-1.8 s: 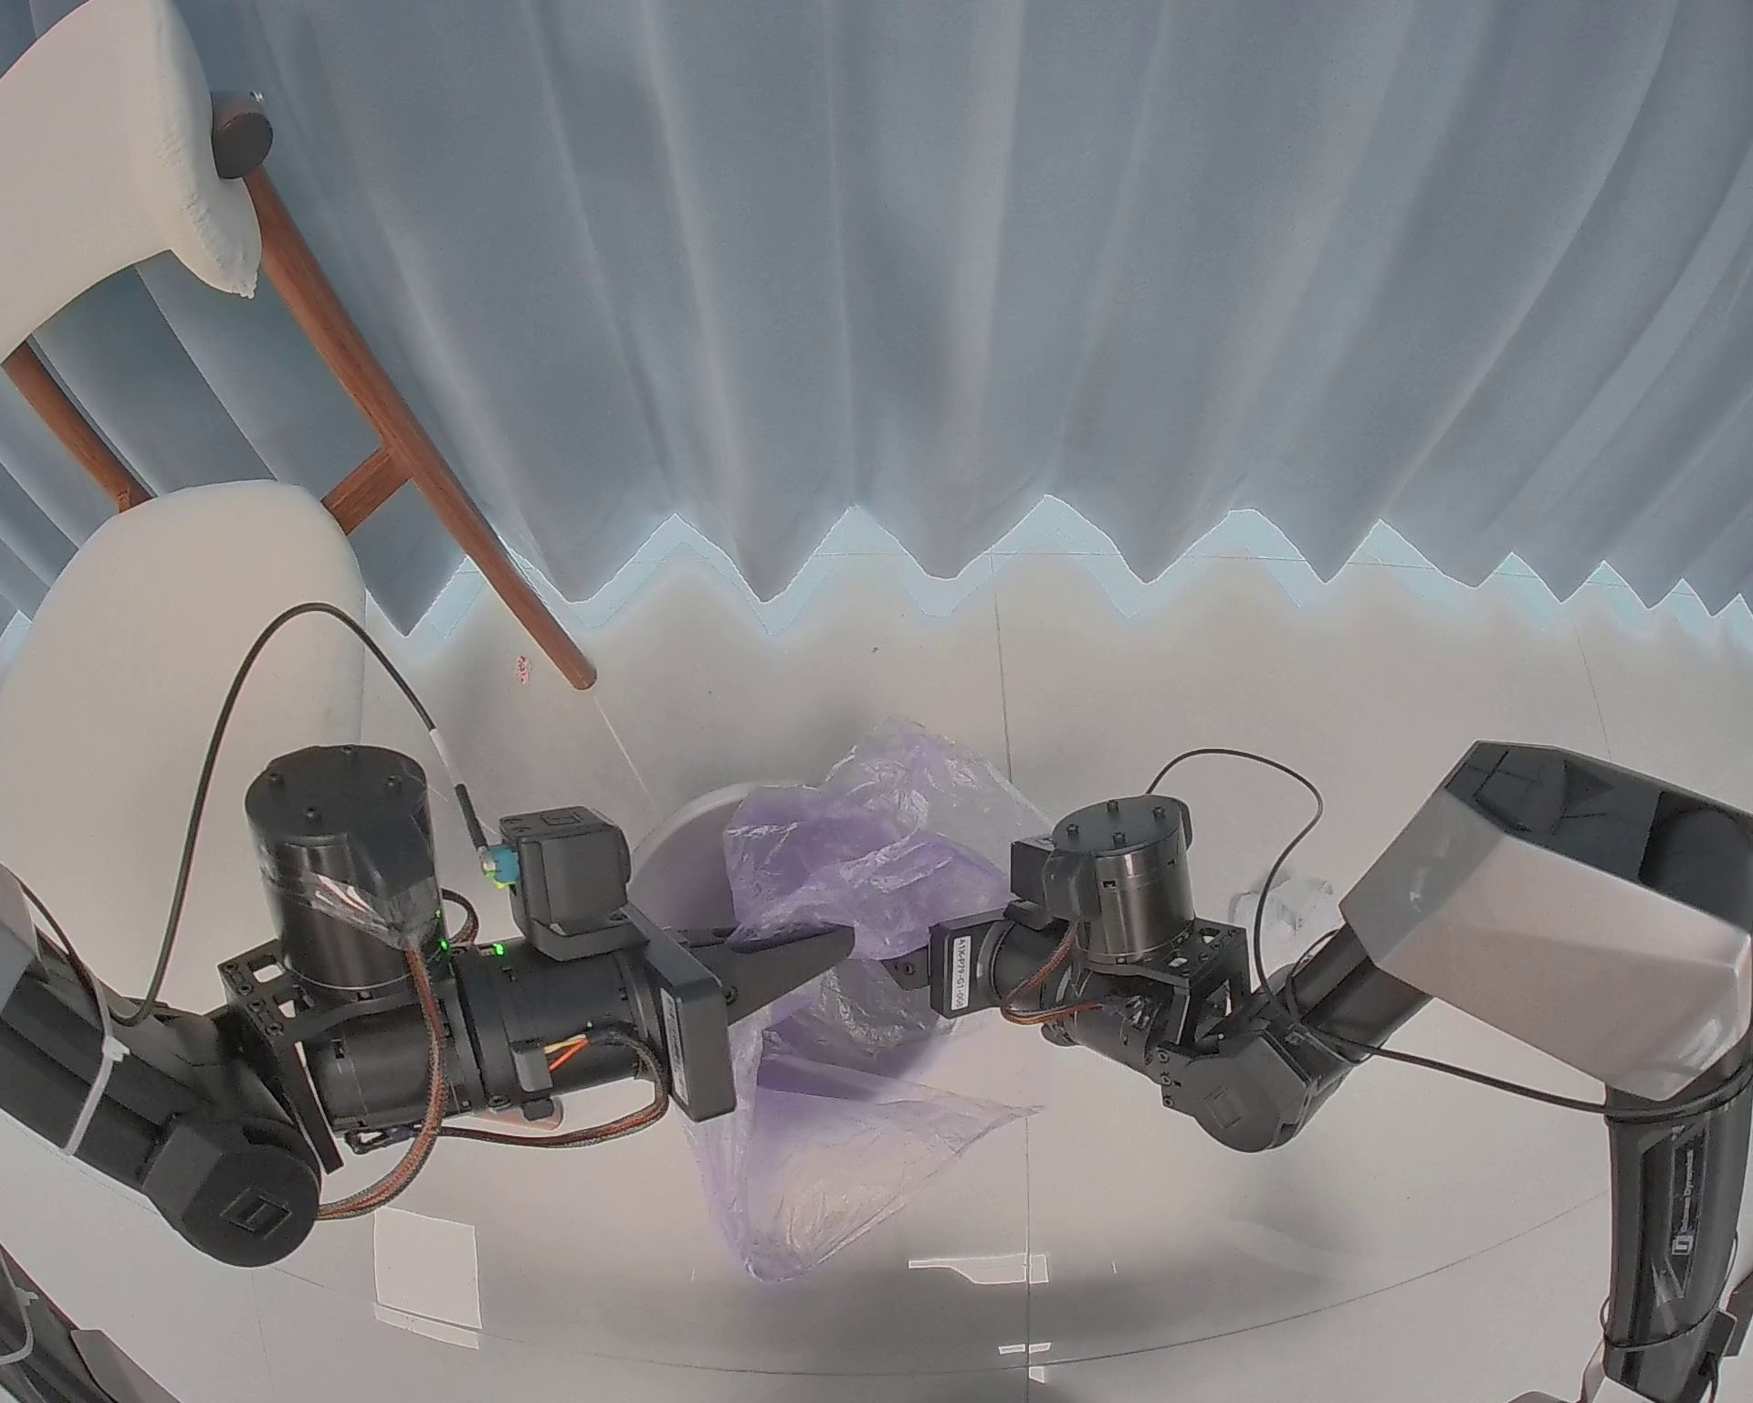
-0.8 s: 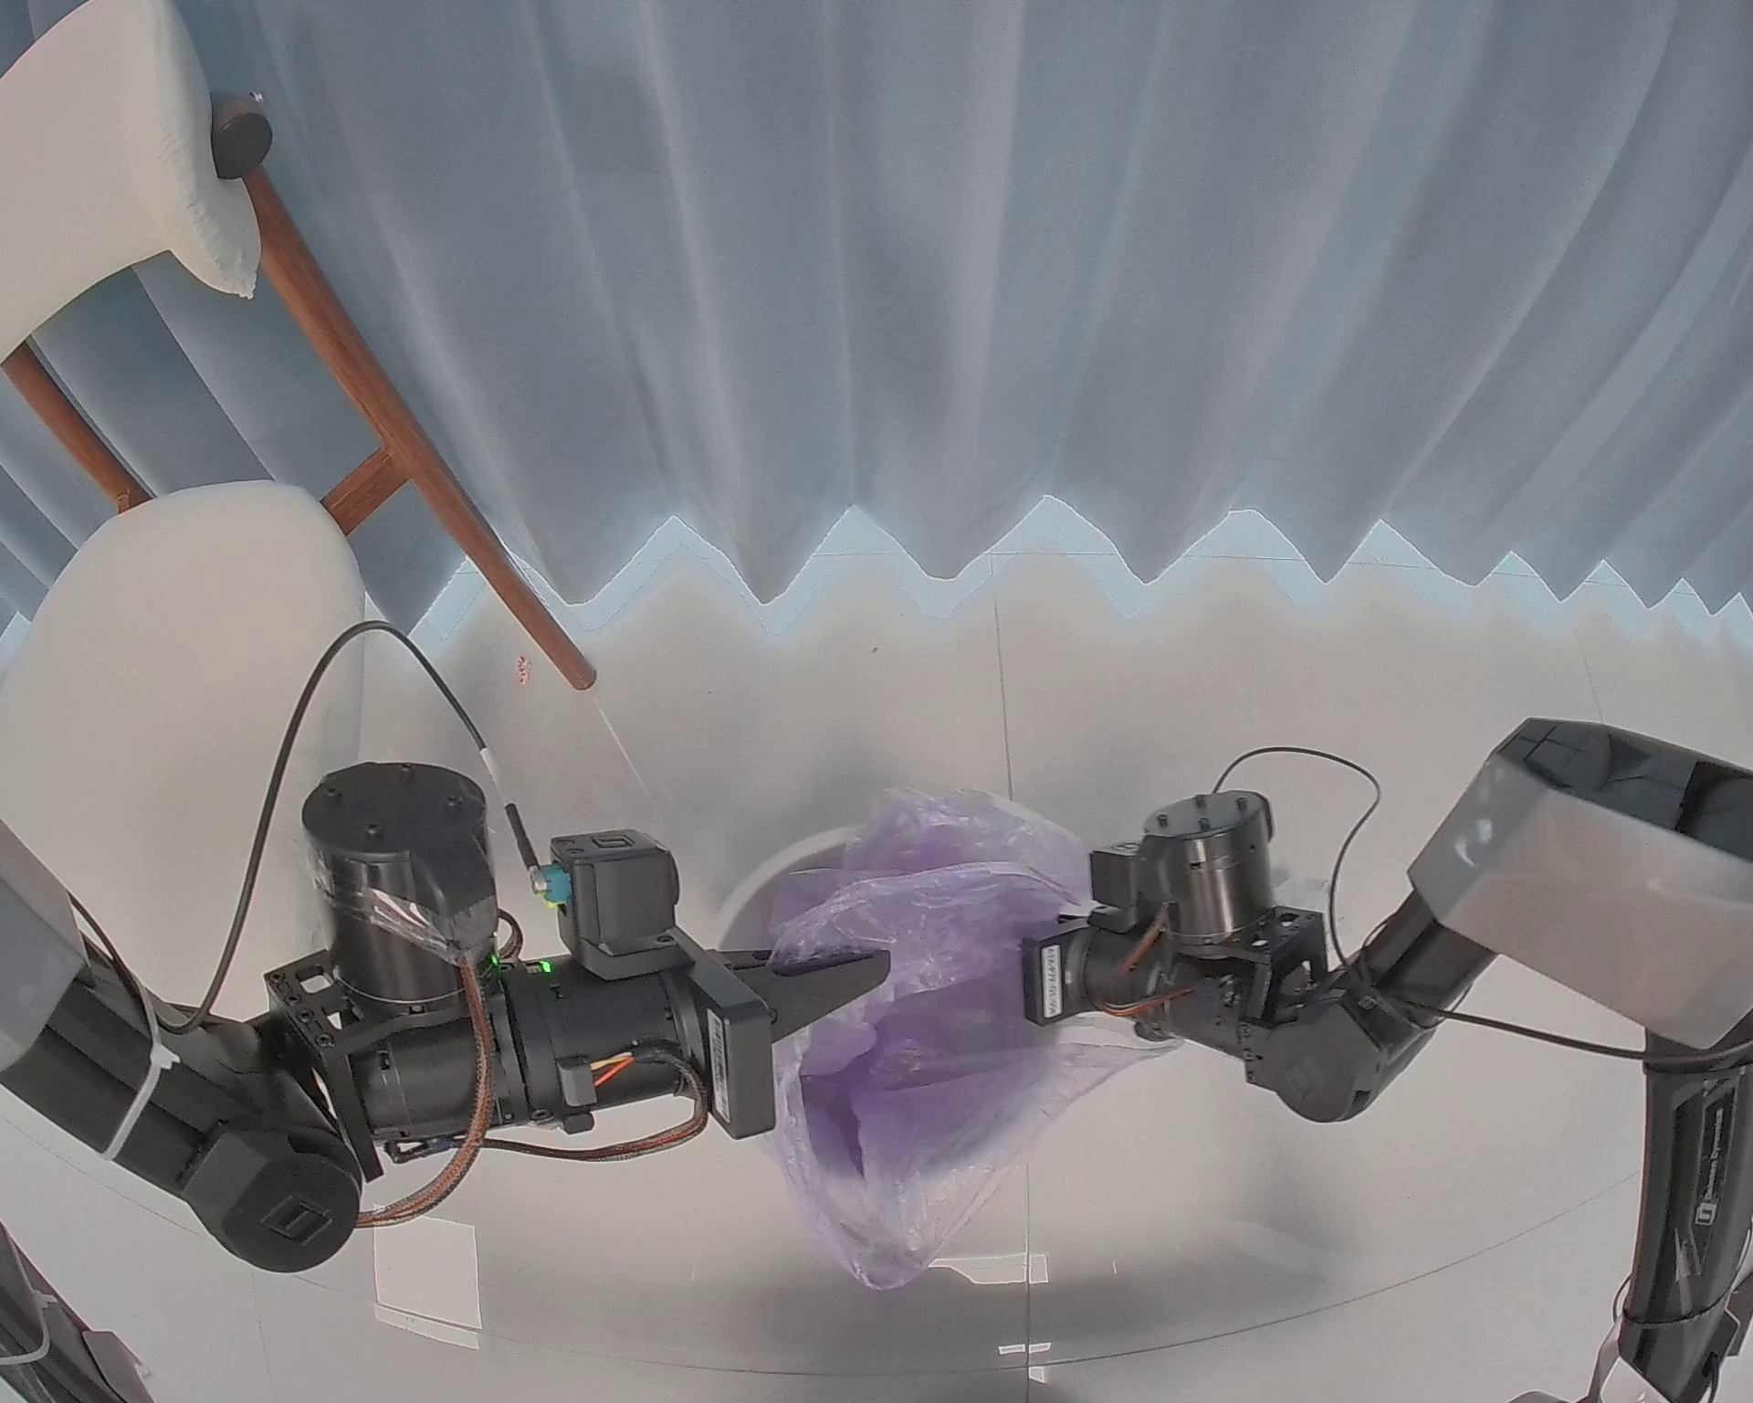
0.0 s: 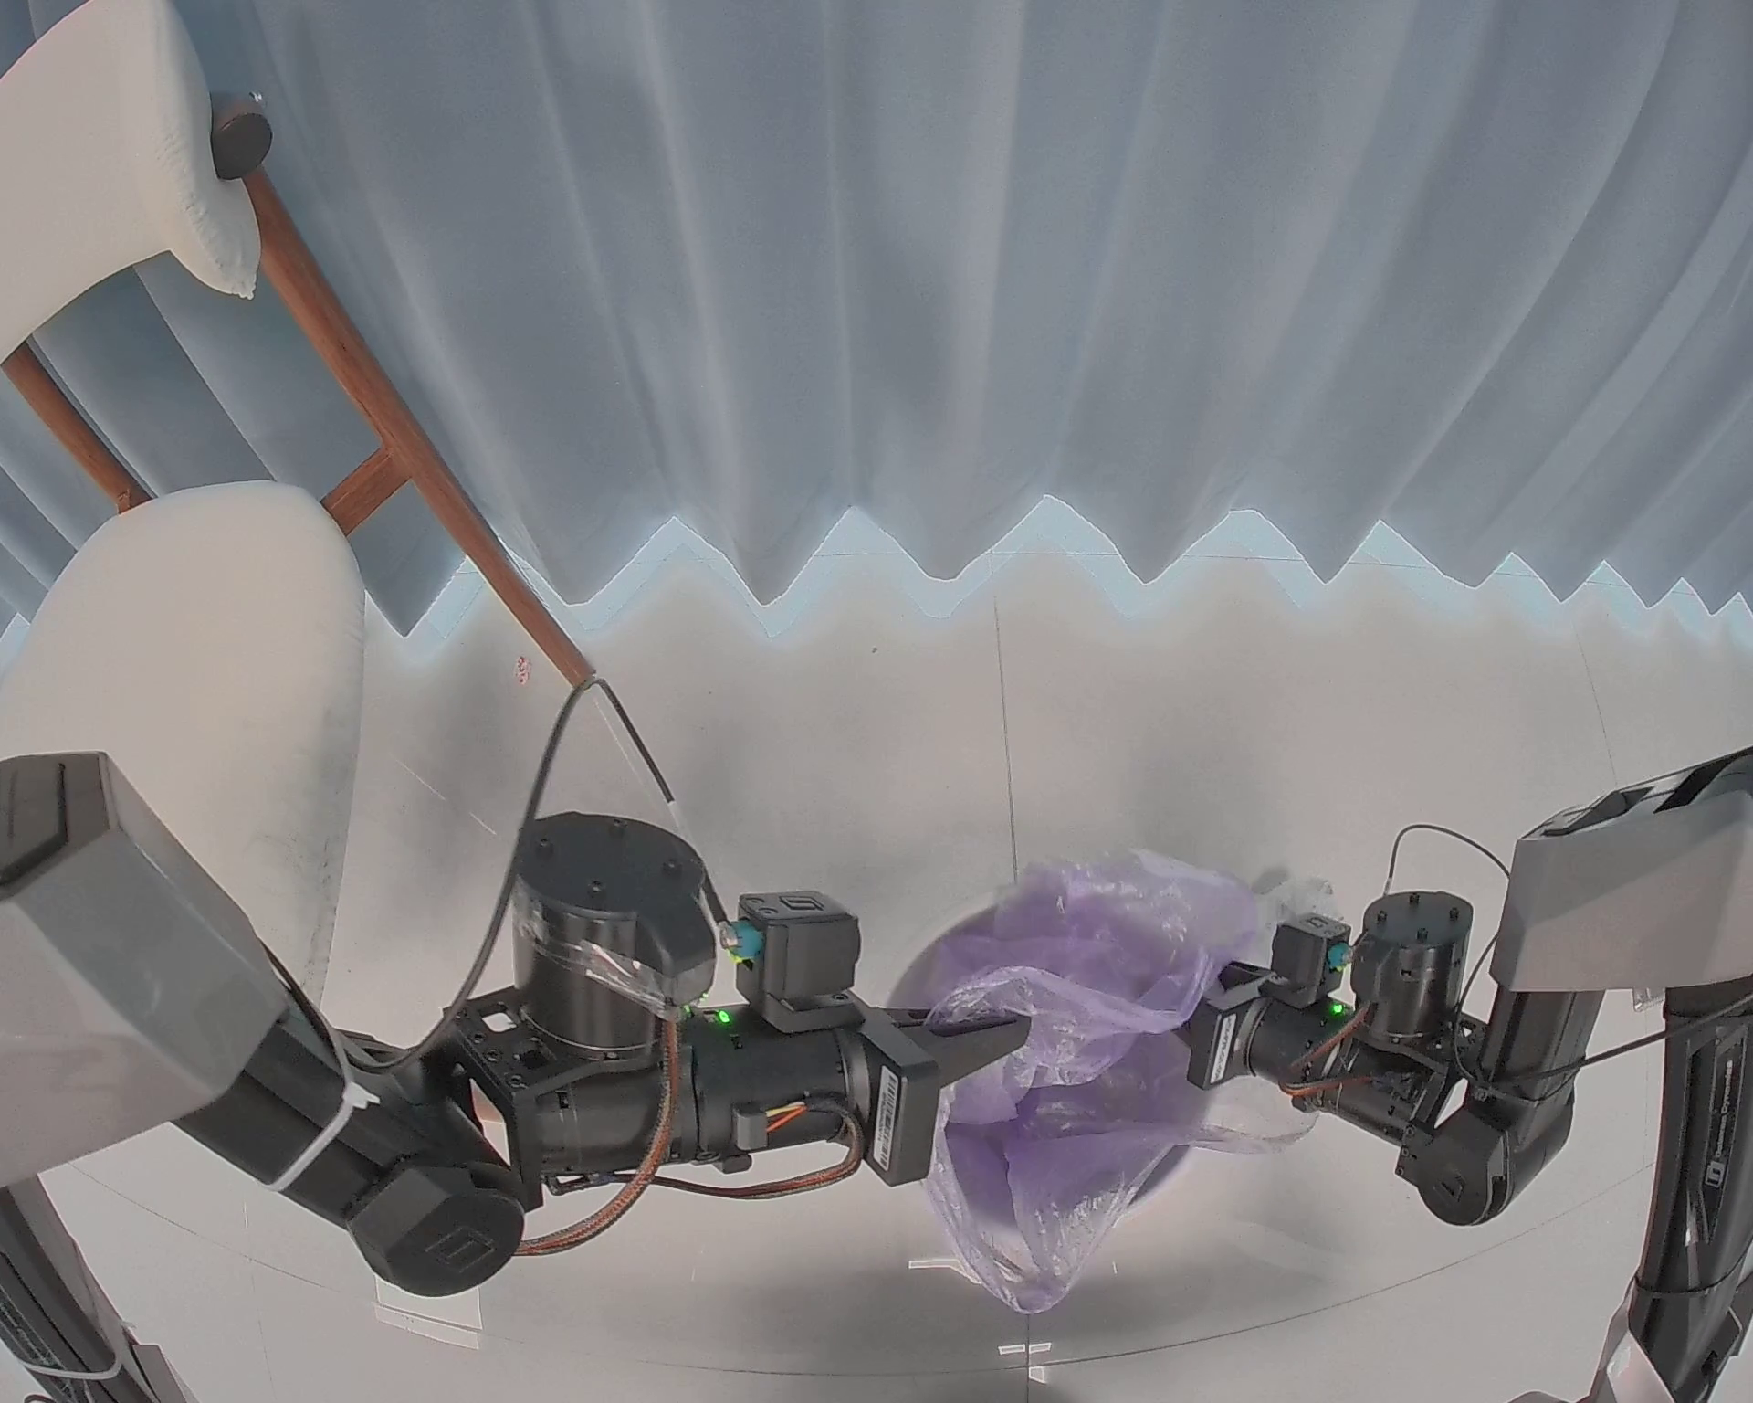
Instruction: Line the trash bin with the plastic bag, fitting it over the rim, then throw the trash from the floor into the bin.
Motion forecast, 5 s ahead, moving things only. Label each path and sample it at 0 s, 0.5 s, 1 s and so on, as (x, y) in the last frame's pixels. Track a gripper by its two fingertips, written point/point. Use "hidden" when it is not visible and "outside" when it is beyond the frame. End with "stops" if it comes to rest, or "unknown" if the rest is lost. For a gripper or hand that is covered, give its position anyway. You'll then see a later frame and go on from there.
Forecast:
purple plastic bag: (1090, 1066) (1101, 1088) (1112, 1071) (1109, 1030) (1088, 1014) (1071, 1001) (1072, 997) (1075, 983) (1070, 1001) stops
robot's left gripper: (1016, 1026)/(1023, 1030) (1024, 1034)/(1031, 1039) (1027, 993)/(1034, 997) (994, 895)/(1001, 896) (920, 852)/(927, 854) (901, 828)/(908, 828) (900, 829)/(907, 830) (869, 837)/(875, 837) (855, 930)/(861, 930) (871, 983)/(878, 983) (804, 956)/(928, 944)
robot's right gripper: (1144, 990)/(1193, 972) (1148, 1048)/(1247, 1010) (1205, 1035)/(1301, 999) (1245, 955)/(1342, 929) (1211, 883)/(1307, 860) (1228, 990)/(1307, 904) (1233, 998)/(1308, 915) (1222, 841)/(1309, 804) (1212, 857)/(1302, 829) (1206, 881)/(1295, 852) (1210, 880)/(1299, 850)

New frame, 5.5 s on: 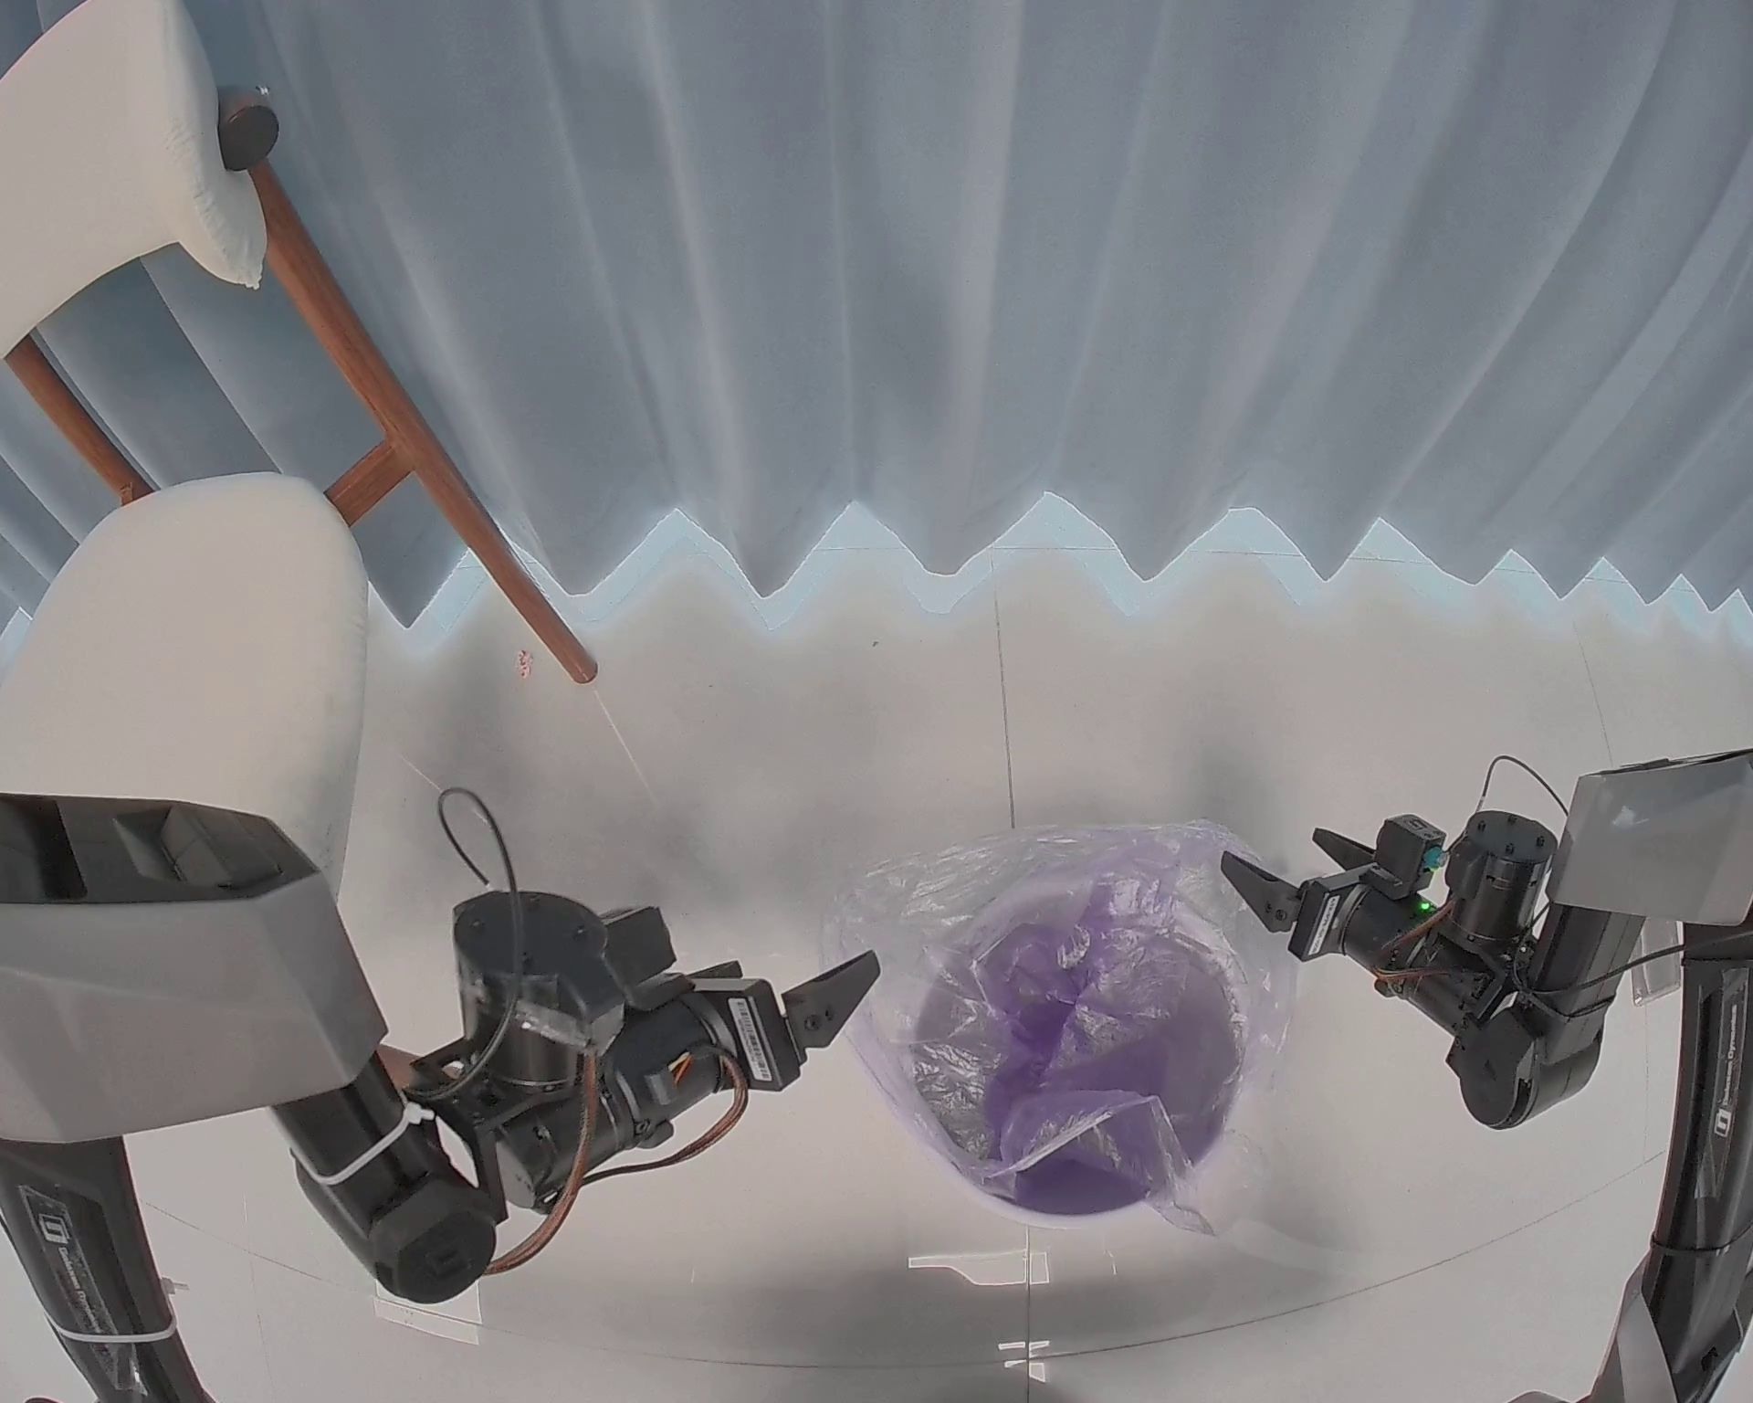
purple plastic bag: (1071, 1006) (1086, 955) (1100, 905) (1115, 855) (1115, 855) (1115, 855) (1111, 869) (1106, 893) (1100, 912) stops
white round trash bin: (1077, 1052) (1088, 1001) (1100, 950) (1112, 899) stops
robot's left gripper: (740, 970)/(870, 965) (762, 899)/(892, 884) (788, 865)/(862, 748) (872, 888)/(962, 779) (999, 1032)/(1106, 938) (965, 994)/(1043, 913) (977, 1012)/(982, 1008) (843, 1100)/(849, 1097) (847, 1080)/(853, 1077) stops
robot's right gripper: (1231, 867)/(1318, 847) (1308, 814)/(1386, 832) (1357, 863)/(1433, 884) (1376, 881)/(1454, 903) (1398, 913)/(1475, 934) (1403, 911)/(1481, 935) (1406, 915)/(1483, 941) (1415, 911)/(1491, 937) (1298, 1015)/(1383, 1026) (1229, 1079)/(1317, 1090) (1243, 1082)/(1250, 1083)

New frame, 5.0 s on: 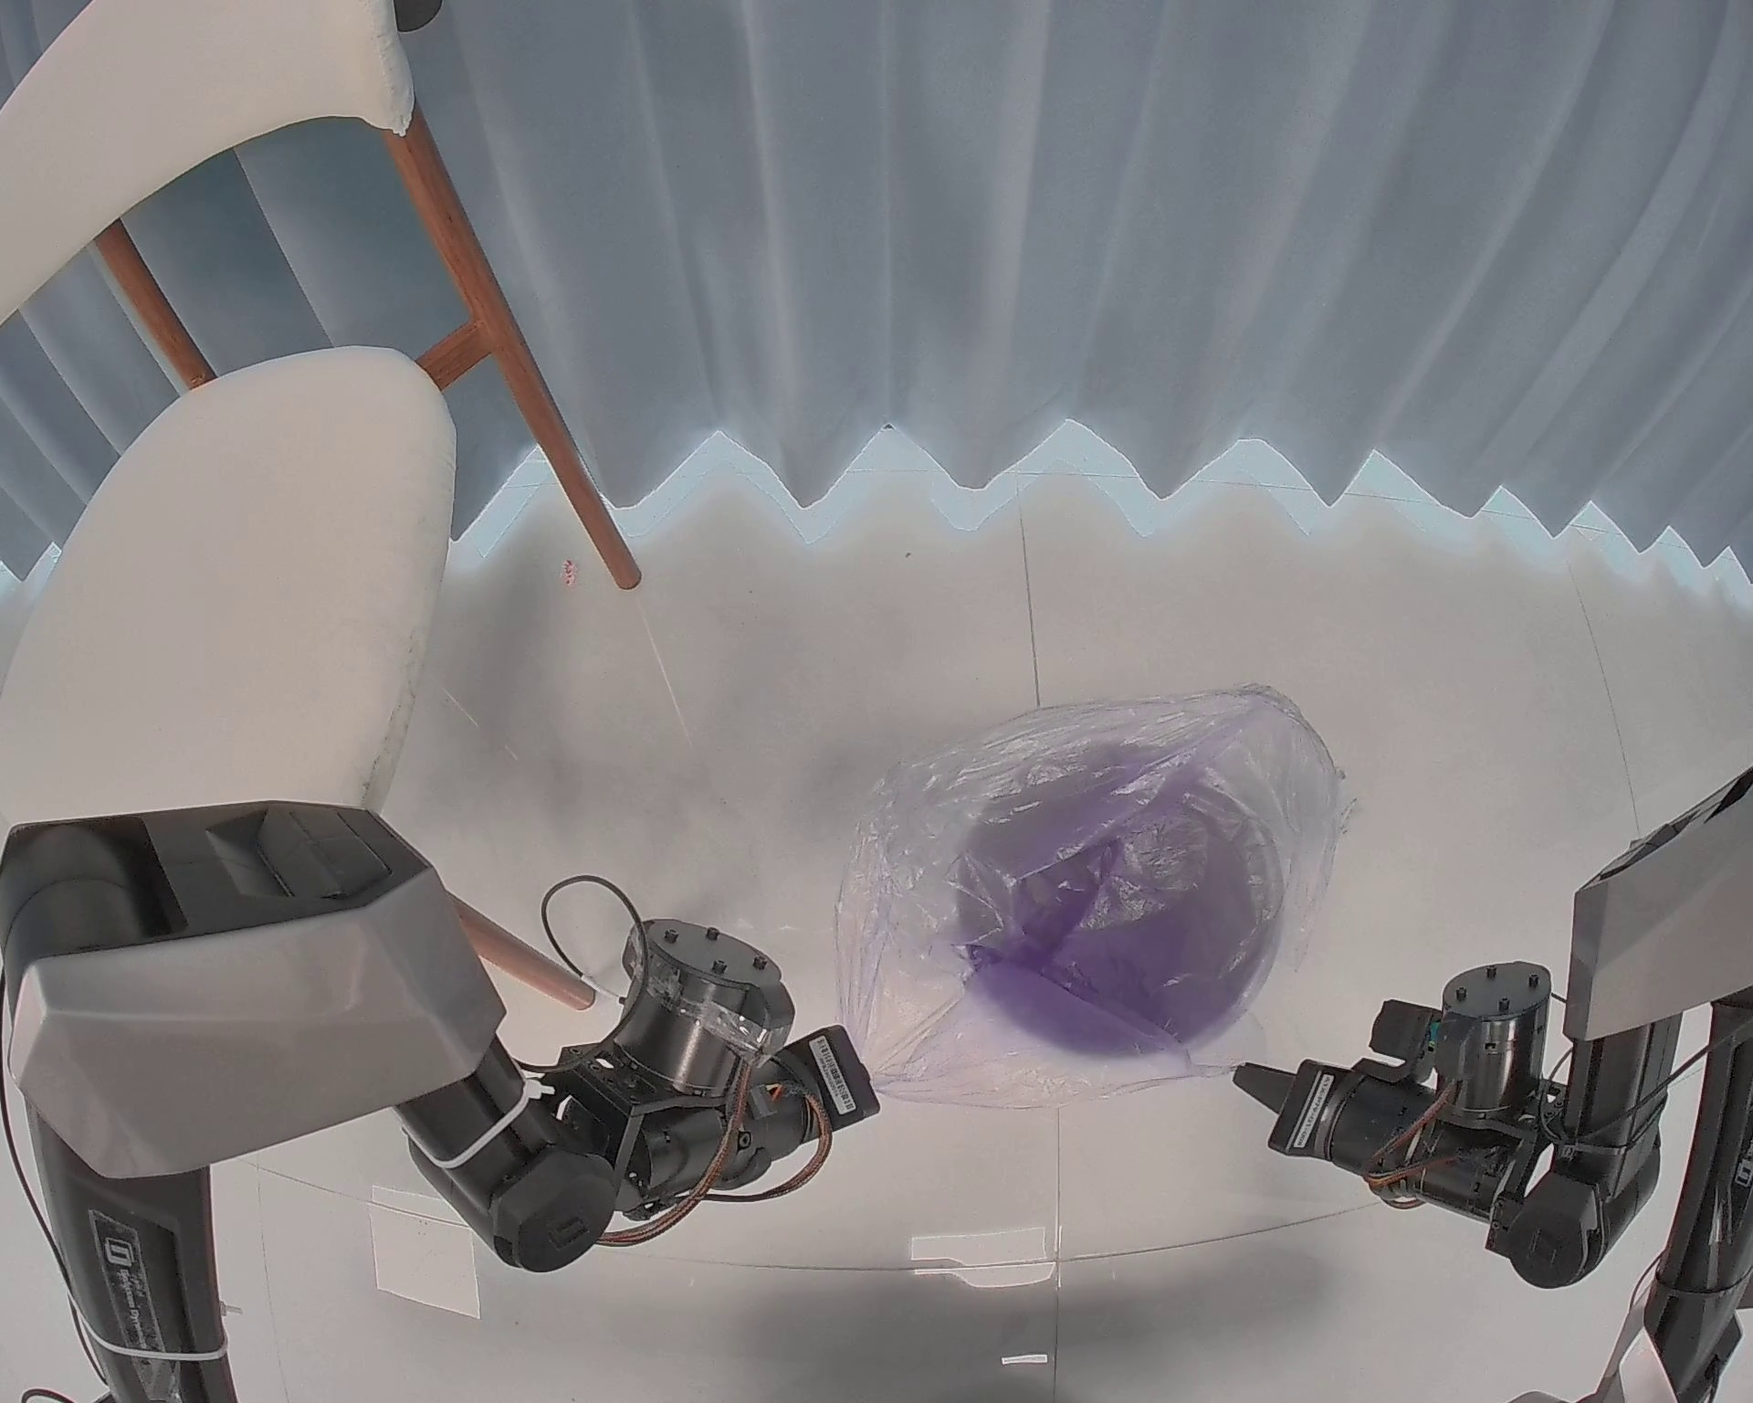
robot's left gripper: (858, 1079)/(864, 1077) (855, 1094)/(861, 1091) (854, 1091)/(860, 1089) (848, 1087)/(854, 1085) (853, 1066)/(859, 1064) (831, 1055)/(896, 1043) (774, 1037)/(910, 1016) (717, 769)/(865, 769) (553, 704)/(712, 788) (484, 746)/(634, 845) (485, 779)/(633, 882)
robot's right gripper: (1243, 1082)/(1250, 1083) (1213, 1094)/(1278, 1108) (1159, 1051)/(1234, 1105) (1187, 1100)/(1192, 1103) (1170, 1161)/(1176, 1162) (1185, 1147)/(1215, 1154) (1187, 1121)/(1280, 1139) (1174, 887)/(1273, 916) (1255, 725)/(1362, 740) (1260, 815)/(1367, 820) (1293, 845)/(1326, 847)

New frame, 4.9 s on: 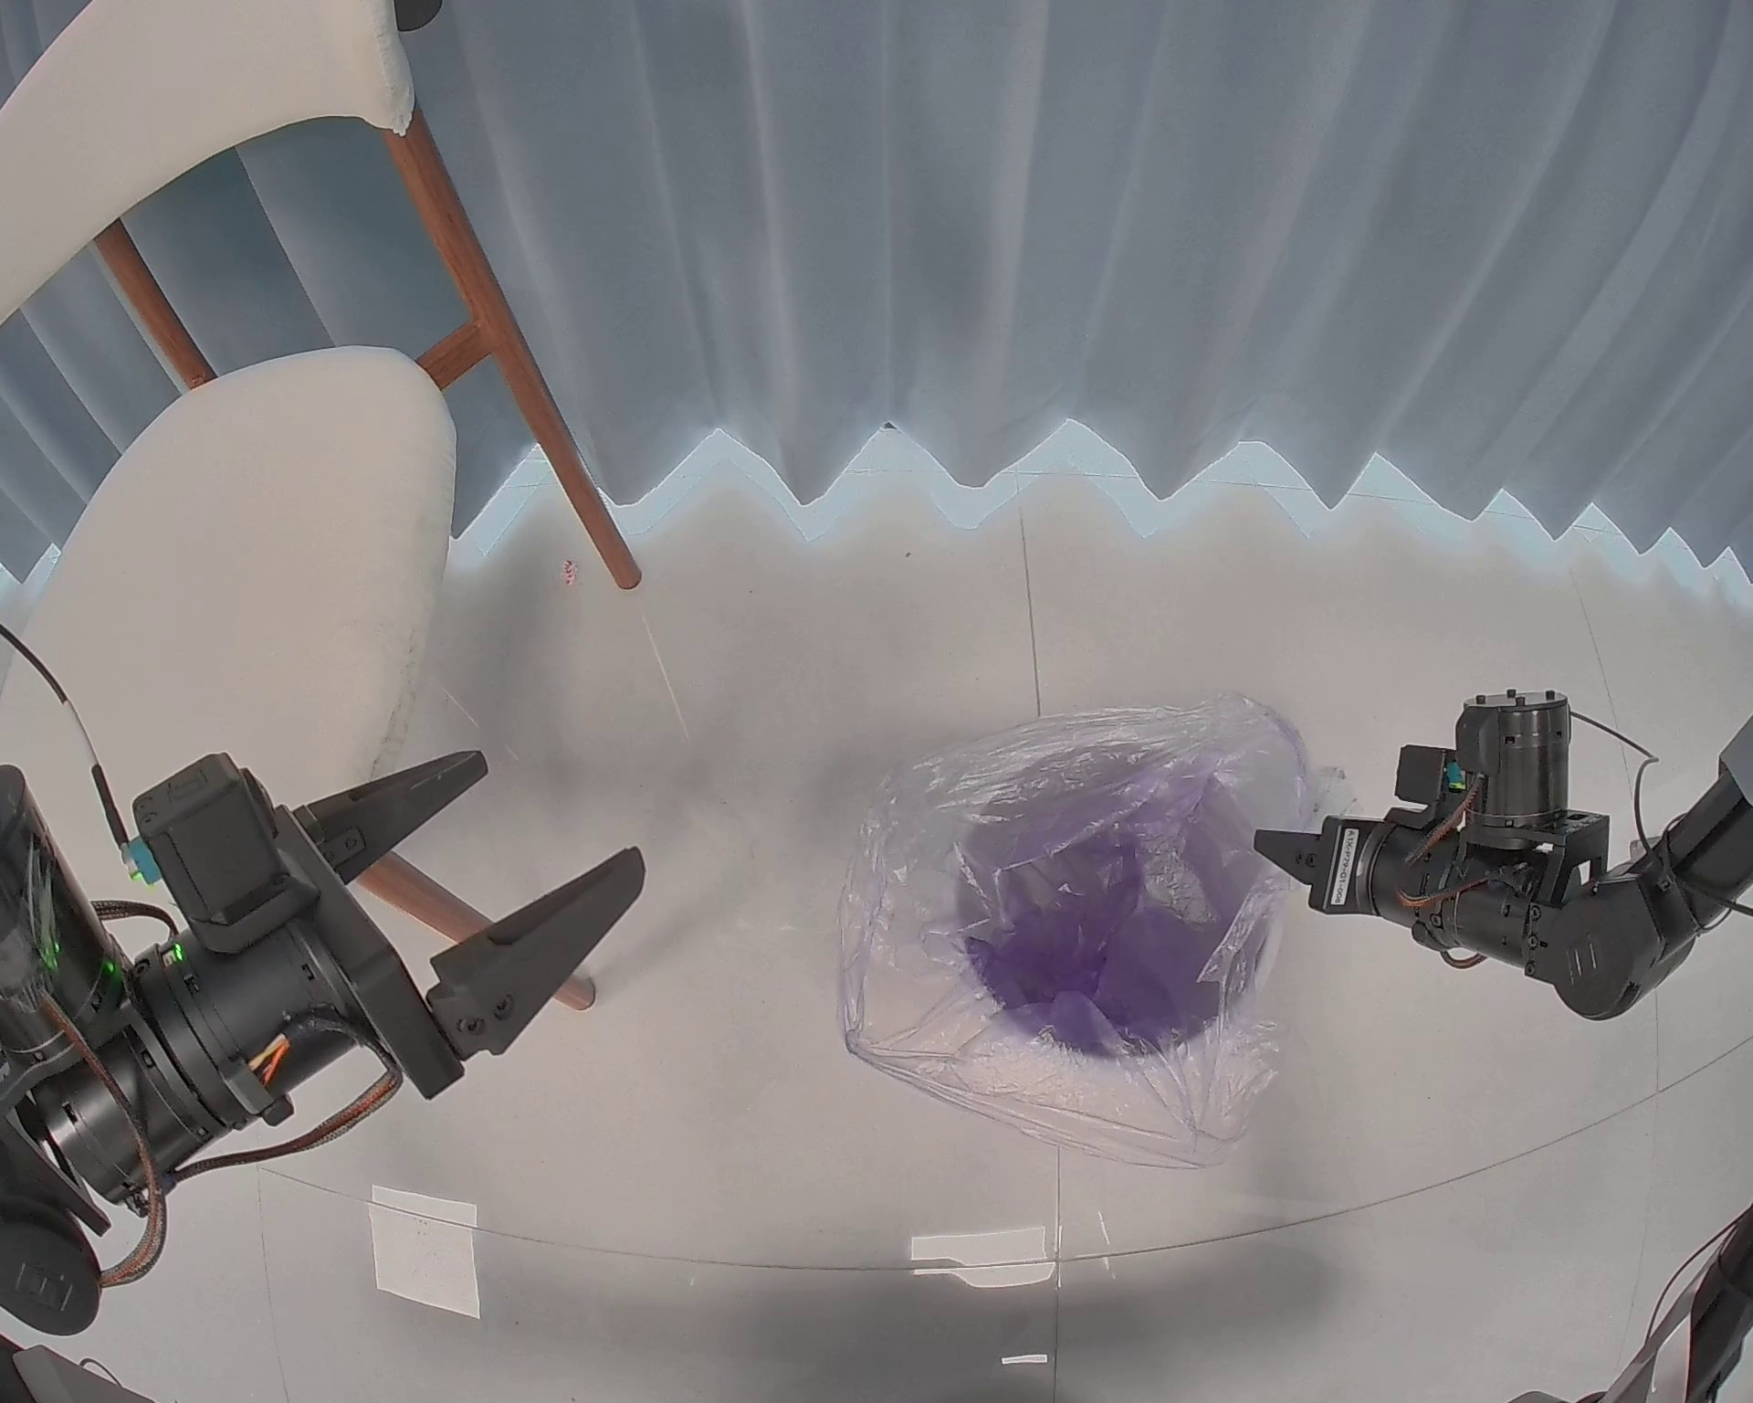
purple plastic bag: (1079, 926) (1090, 918) (1088, 923) (1087, 927) (1087, 929) (1087, 929) (1086, 926) (1086, 925) (1099, 961) (1105, 987) (1104, 968)
robot's left gripper: (484, 769)/(632, 869) (493, 789)/(642, 894) (514, 807)/(665, 917) (690, 981)/(834, 1051) (872, 1123)/(991, 1067) (880, 1134)/(970, 1059) (886, 1078)/(961, 1004) (923, 1032)/(927, 1029) (931, 1091)/(936, 1089) (914, 1117)/(920, 1116) (904, 1029)/(909, 1027)
robot's right gripper: (1265, 844)/(1341, 847) (1341, 831)/(1346, 832) (1331, 875)/(1336, 877) (1324, 908)/(1329, 910) (1328, 903)/(1333, 905) (1336, 901)/(1341, 903) (1337, 900)/(1342, 901) (1338, 898)/(1343, 900) (1333, 921)/(1337, 923) (1318, 934)/(1322, 936) (1305, 906)/(1312, 909)

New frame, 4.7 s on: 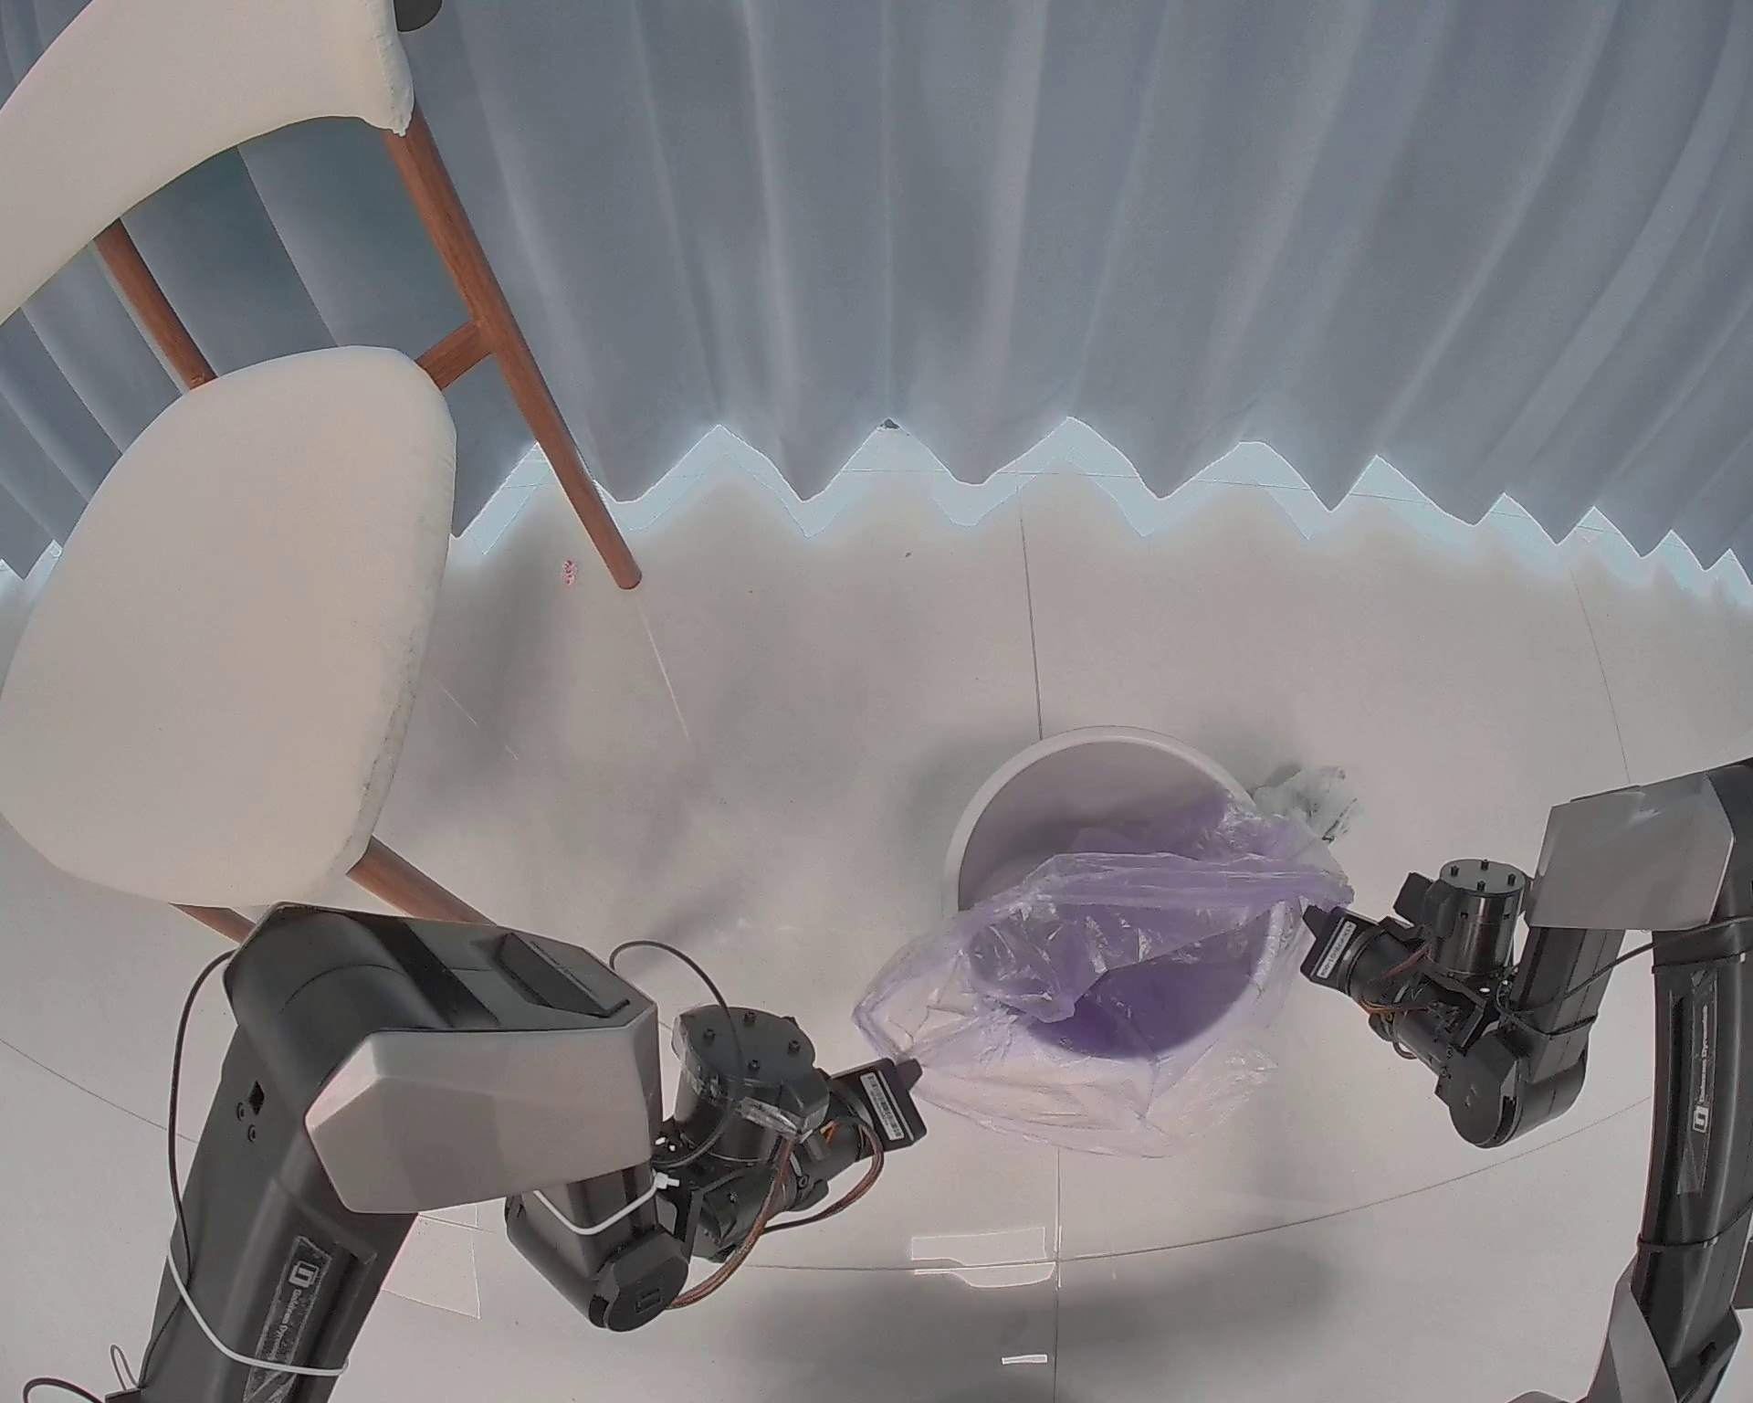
purple plastic bag: (1104, 989) (1104, 954) (1094, 933) (1087, 929) (1094, 988) (1103, 1053) (1106, 1063) (1105, 1063) (1104, 1063) (1108, 1047) (1113, 1027)
white round trash bin: (1112, 899) (1122, 897) (1124, 896) (1123, 896) (1124, 954) (1125, 1019) stops
robot's left gripper: (909, 1072)/(914, 1071) (890, 1031)/(918, 1021) (852, 1063)/(962, 1029) (849, 1047)/(972, 1028) (863, 981)/(990, 992) (924, 985)/(1051, 955) (875, 988)/(1018, 1038) (806, 918)/(935, 999) (855, 941)/(976, 1019) (854, 948)/(971, 1017) (919, 945)/(926, 948)
robot's right gripper: (1311, 920)/(1316, 922) (1282, 898)/(1336, 918) (1289, 911)/(1369, 942) (1323, 919)/(1397, 963) (1288, 925)/(1351, 988) (1263, 910)/(1340, 950) (1282, 986)/(1352, 928) (1285, 1019)/(1346, 917) (1246, 1023)/(1305, 924) (1211, 1036)/(1271, 941) (1266, 923)/(1270, 918)

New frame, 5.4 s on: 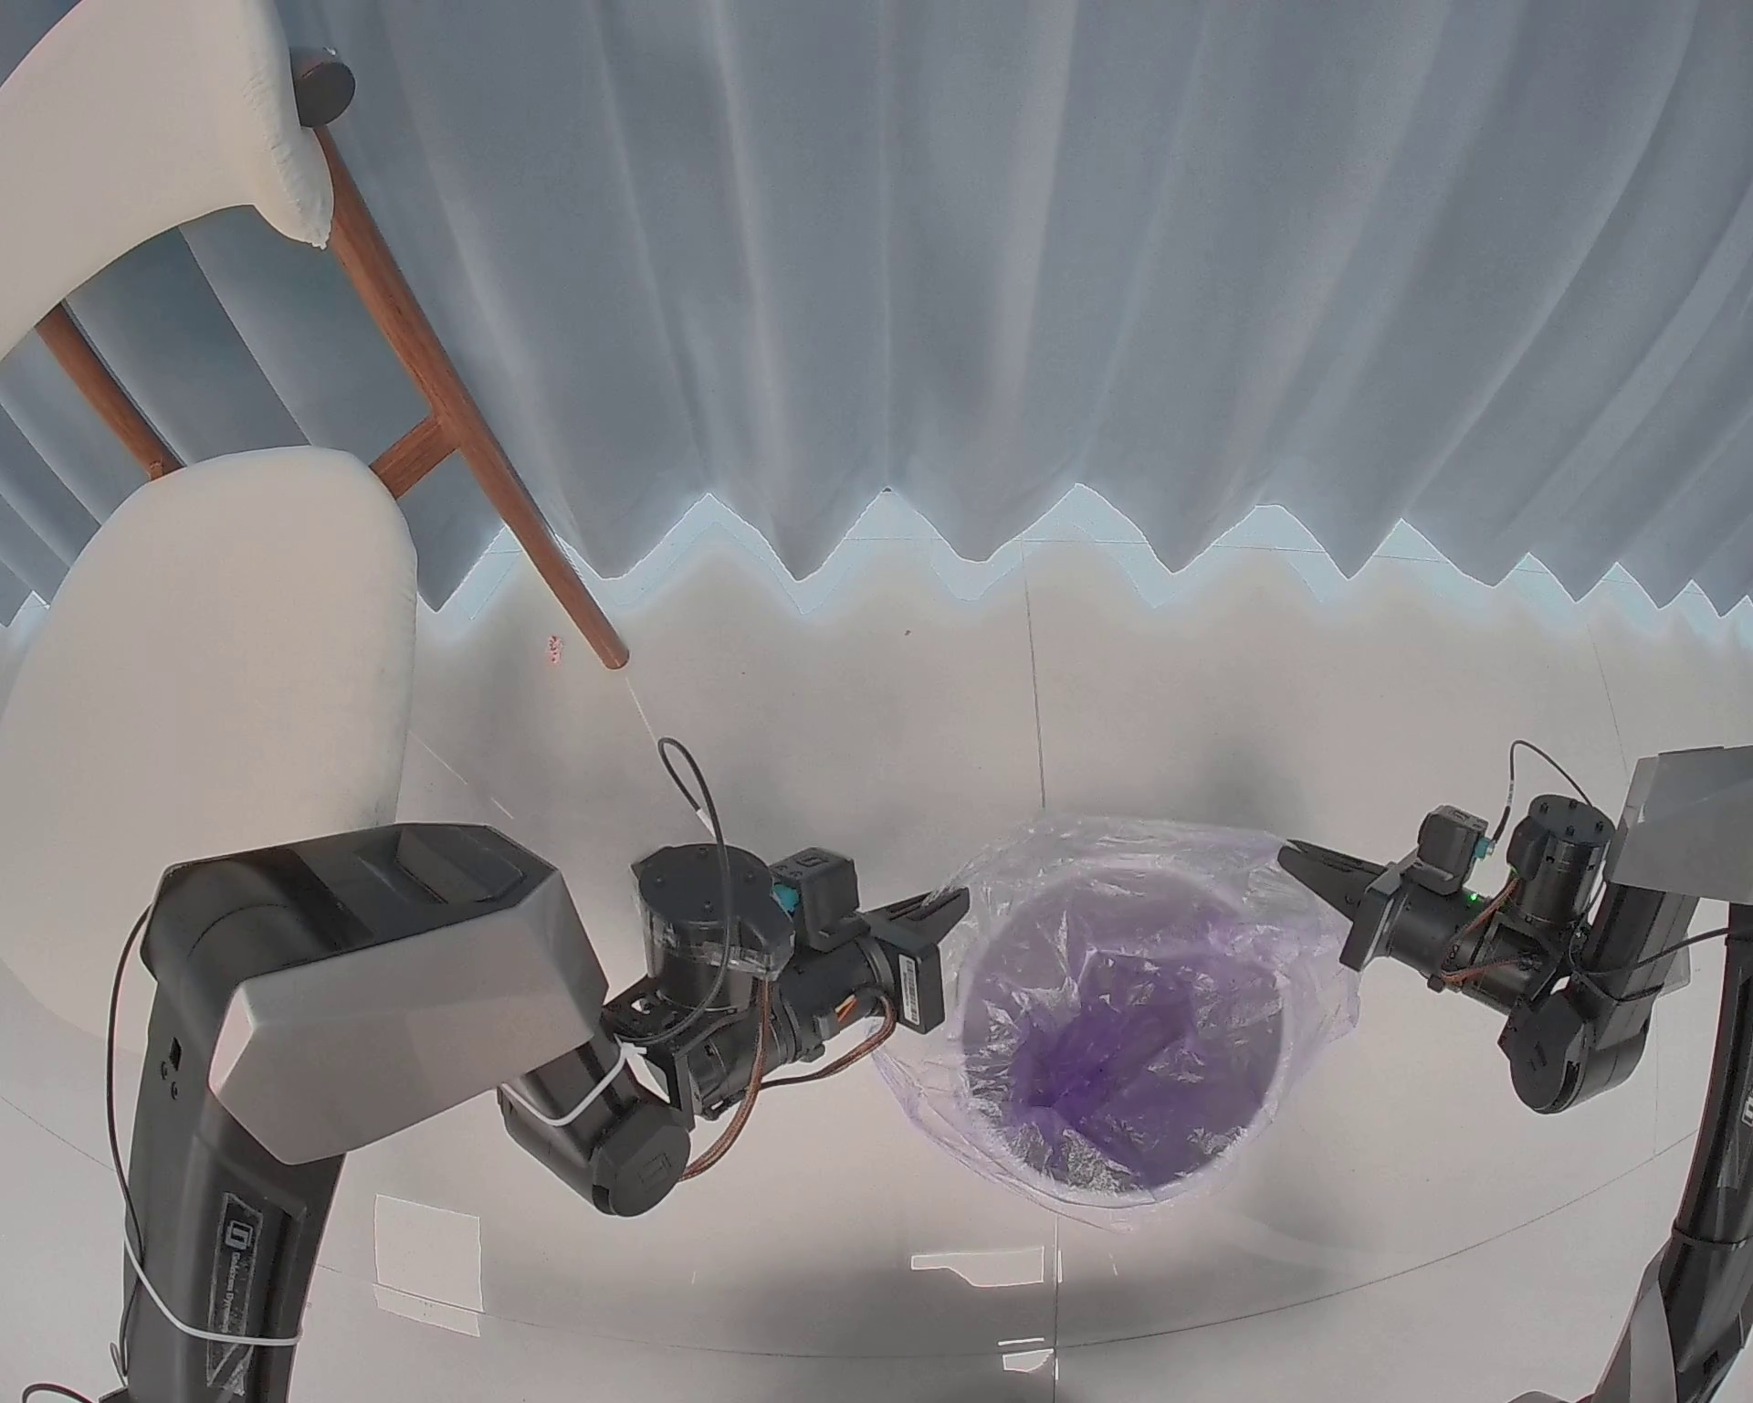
robot's left gripper: (955, 898)/(961, 900) (967, 846)/(972, 846) (942, 843)/(946, 841) (933, 894)/(937, 892) (927, 918)/(931, 917) (918, 907)/(923, 906) (870, 901)/(874, 899) (804, 929)/(889, 883) (778, 1028)/(877, 993) (807, 1041)/(911, 1024) (818, 1000)/(926, 983)
robot's right gripper: (1287, 862)/(1290, 860) (1274, 812)/(1277, 812) (1258, 818)/(1260, 820) (1242, 868)/(1244, 869) (1233, 905)/(1235, 907) (1231, 889)/(1263, 923) (1331, 849)/(1356, 918) (1404, 838)/(1431, 909) (1485, 834)/(1506, 906) (1497, 823)/(1519, 893) (1495, 821)/(1518, 890)

